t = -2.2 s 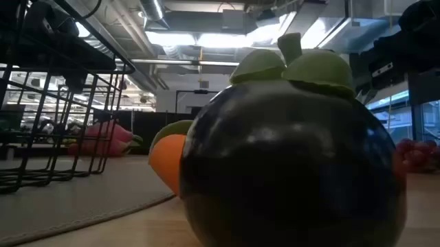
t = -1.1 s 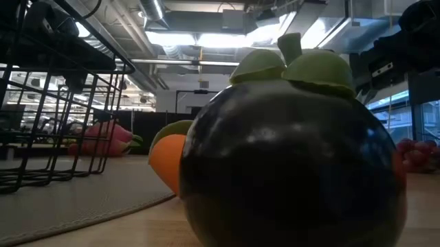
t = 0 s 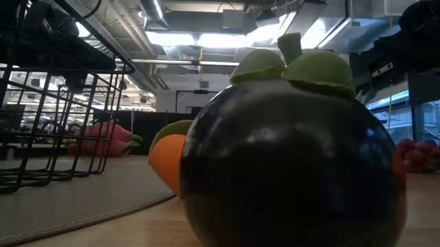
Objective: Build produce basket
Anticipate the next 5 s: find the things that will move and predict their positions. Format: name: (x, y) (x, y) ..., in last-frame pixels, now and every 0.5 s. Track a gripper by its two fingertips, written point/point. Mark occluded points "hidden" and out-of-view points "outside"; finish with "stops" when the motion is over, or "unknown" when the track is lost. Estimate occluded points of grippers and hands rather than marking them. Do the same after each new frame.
robot's left gripper: (115, 68)/(114, 66) (115, 46)/(114, 44) (120, 1)/outside (118, 38)/(119, 37) (121, 46)/(122, 45) (123, 50)/(124, 49) (120, 72)/(127, 70) (109, 98)/(115, 98) (111, 114)/(117, 115) (112, 122)/(118, 124) (111, 124)/(113, 125)
robot's right gripper: (376, 45)/(376, 45) (376, 45)/(376, 45) (376, 45)/(376, 45) (376, 45)/(376, 45) (376, 45)/(376, 45) (376, 44)/(376, 44) (376, 41)/(376, 41) (370, 34)/(370, 34) stops

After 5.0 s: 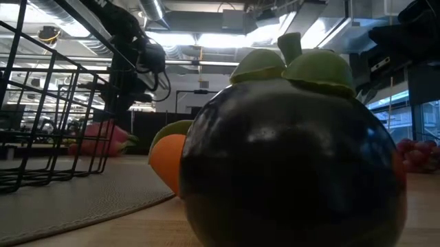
pink dragon fruit: (109, 139) (115, 132) (122, 90) (110, 41) (84, 11) (51, 11) (45, 31) (47, 65) (47, 93) (41, 102) (32, 106)
robot's left gripper: (111, 124)/(113, 125) (116, 115)/(116, 115) (125, 69)/(125, 69) (119, 23)/(119, 23) outside outside outside (69, 41)/(69, 41) (69, 77)/(69, 77) (81, 85)/(81, 85) (86, 89)/(84, 84)
robot's right gripper: (370, 35)/(370, 35) (370, 35)/(370, 35) (370, 37)/(370, 37) (371, 24)/(371, 25) outside outside outside outside outside stops

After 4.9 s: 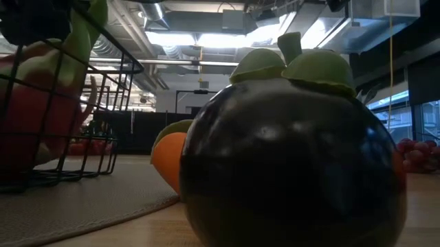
pink dragon fruit: (34, 106) (24, 103) (26, 110) stops
robot's left gripper: (85, 92)/(83, 87) (94, 54)/(92, 47) (111, 23)/(110, 16) (126, 25)/(127, 20) (123, 28)/(125, 24) (116, 34)/(117, 31) (108, 22)/(107, 16) (94, 4)/outside outside stops

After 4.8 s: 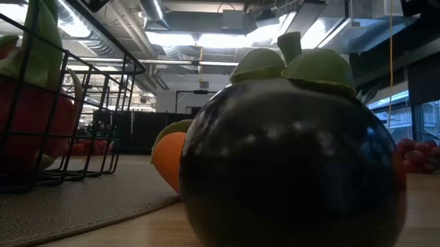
robot's right gripper: outside outside outside outside outside outside outside outside outside outside (426, 2)/(423, 36)

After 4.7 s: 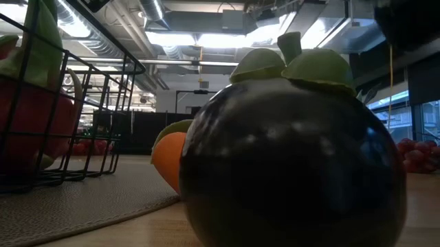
pink dragon fruit: (26, 110) (26, 110) (26, 110) (26, 110) (28, 111) (33, 113) (40, 113) stops
yellow-orange mango: hidden hidden hidden hidden hidden (16, 7) (26, 22) (27, 23) (18, 70) (5, 129) (0, 134)
robot's right gripper: outside outside/(333, 6) outside outside outside outside outside outside outside/(25, 4) outside outside

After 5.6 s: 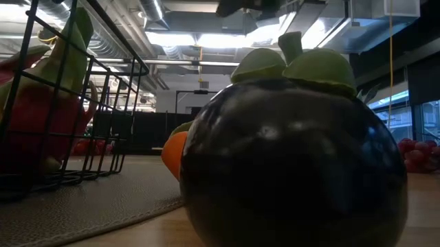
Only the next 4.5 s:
robot's left gripper: outside outside outside outside (99, 21)/(96, 17) stops
robot's right gripper: outside/(223, 11) outside/(217, 15) (203, 46)/(202, 59) (212, 64)/(207, 74) (213, 65)/(206, 77) (211, 64)/(205, 76) (206, 62)/(206, 76) (214, 77)/(205, 89) (215, 107)/(201, 110) (216, 128)/(202, 127)

